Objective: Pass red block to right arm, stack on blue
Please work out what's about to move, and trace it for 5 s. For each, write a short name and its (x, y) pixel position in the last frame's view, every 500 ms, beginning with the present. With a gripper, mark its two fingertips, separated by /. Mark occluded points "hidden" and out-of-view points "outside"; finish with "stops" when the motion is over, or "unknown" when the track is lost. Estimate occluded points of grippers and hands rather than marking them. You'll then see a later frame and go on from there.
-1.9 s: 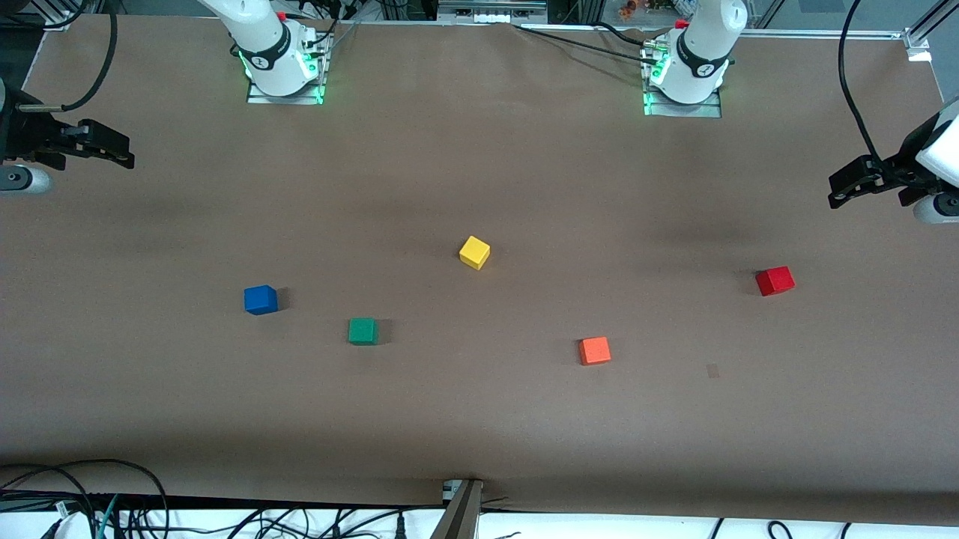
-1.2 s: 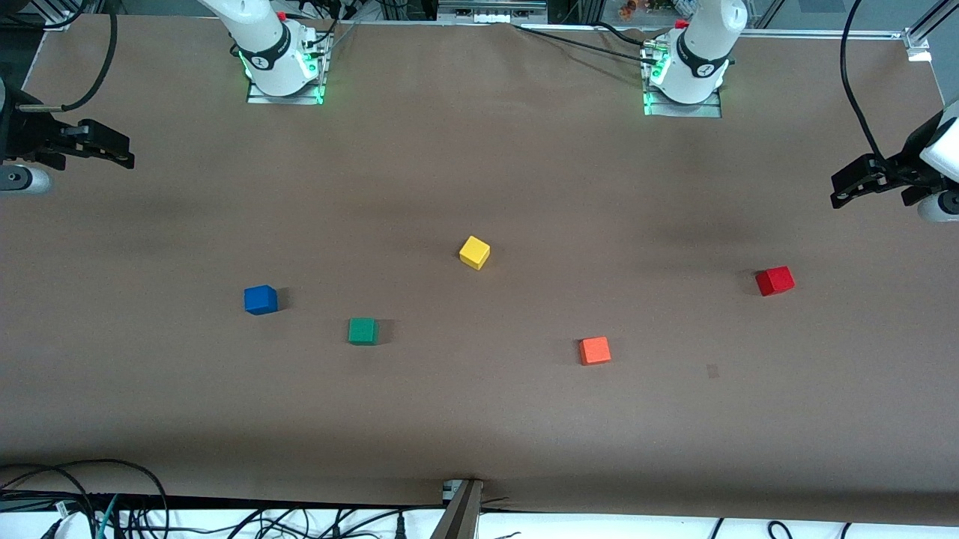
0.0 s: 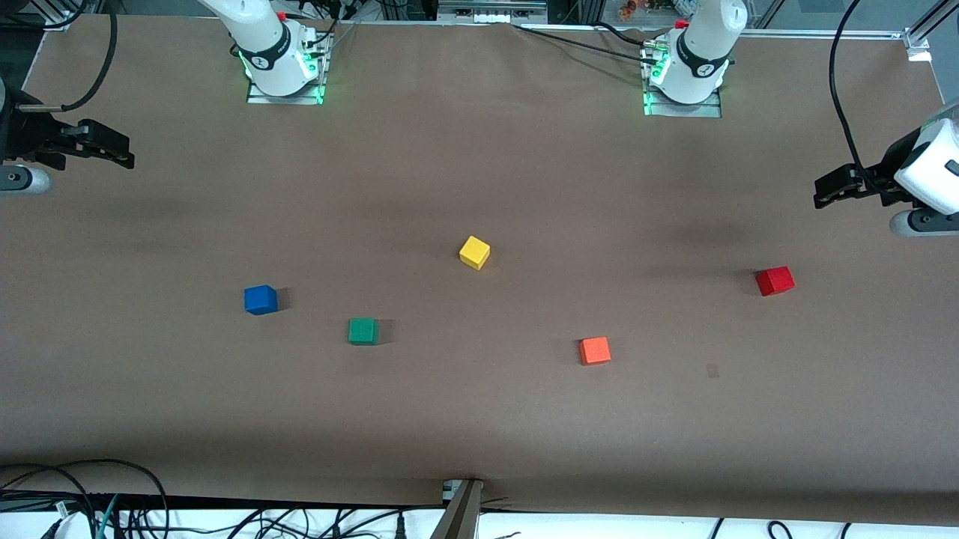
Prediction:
red block: (775, 280) (775, 280) (775, 280) (775, 280) (774, 281) (776, 284) (780, 287) (783, 292) (735, 301) (664, 311) (587, 298)
robot's left gripper: (818, 201)/(880, 199) (813, 214)/(871, 209) (802, 250)/(849, 239) (784, 285)/(825, 276) (770, 287)/(809, 282) (756, 284)/(793, 280) (759, 283)/(780, 281) (767, 289)/(791, 294) (723, 292)/(740, 309) (652, 304)/(664, 326) (577, 284)/(584, 312)
robot's right gripper: (67, 164)/(130, 163) (67, 164)/(130, 163) (67, 164)/(130, 163) (67, 165)/(130, 163) (67, 165)/(130, 163) (78, 174)/(139, 172) (148, 202)/(203, 194) (229, 229)/(270, 219) (324, 254)/(352, 246) (391, 269)/(414, 267) (440, 280)/(457, 285)

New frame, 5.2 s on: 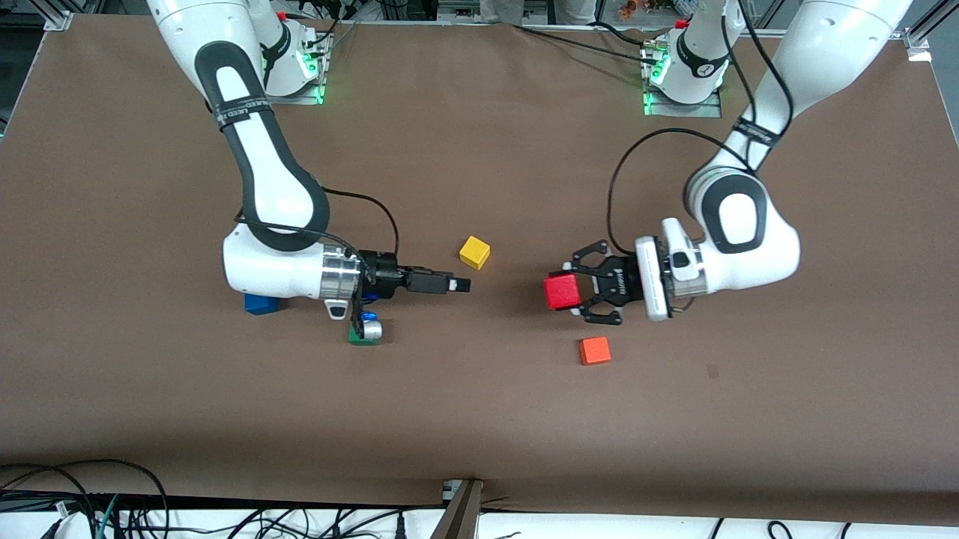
red block: (562, 292) (512, 276) (495, 268) (486, 264) (470, 269) (450, 277) (408, 286) (328, 292) (260, 294) (237, 293) (237, 292)
robot's left gripper: (549, 278)/(555, 307) (499, 264)/(503, 294) (479, 253)/(483, 283) (472, 252)/(476, 282) (473, 246)/(478, 287) (482, 244)/(488, 295) (518, 240)/(524, 291) (542, 240)/(552, 282) (605, 239)/(626, 274) (703, 231)/(744, 259) (795, 218)/(857, 240)
robot's right gripper: (454, 279)/(471, 285) (472, 274)/(487, 282) (478, 271)/(494, 278) (487, 271)/(498, 276) (488, 272)/(498, 276) (460, 286)/(472, 289) (408, 296)/(424, 297) (326, 305)/(349, 301) (239, 303)/(266, 300) (226, 302)/(253, 299) (232, 300)/(259, 296)

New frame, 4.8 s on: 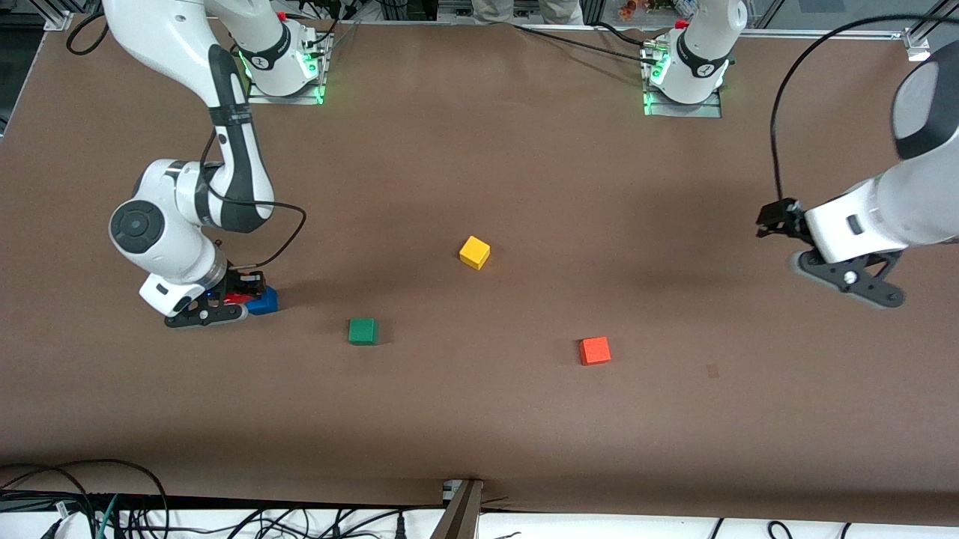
robot's left gripper: (760, 231)/(814, 255) (827, 212)/(897, 228) (824, 190)/(892, 196) (817, 187)/(883, 193) (807, 188)/(870, 194) stops

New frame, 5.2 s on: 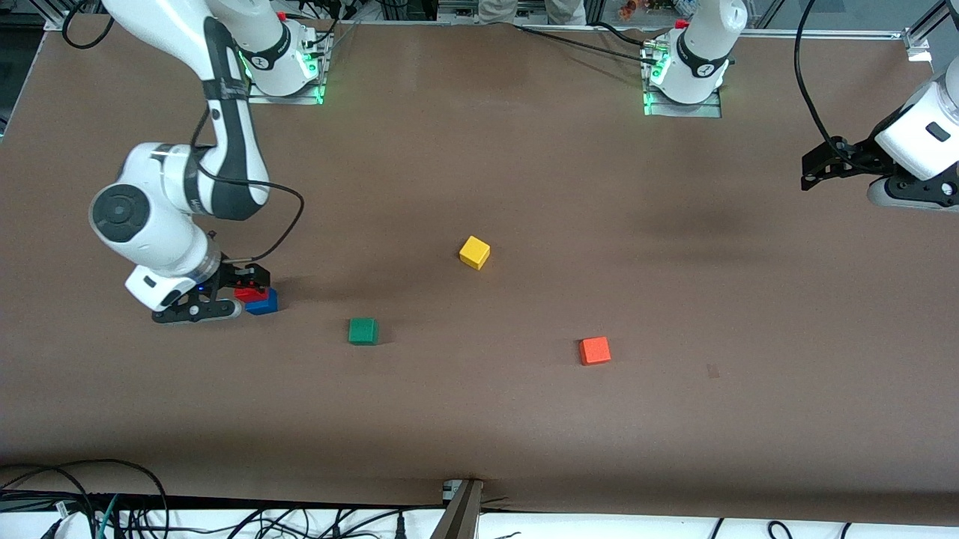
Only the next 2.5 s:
robot's right gripper: (213, 294)/(259, 290) (178, 275)/(229, 269) (155, 253)/(209, 246) (144, 246)/(197, 238) (120, 203)/(177, 198) (87, 151)/(151, 146)

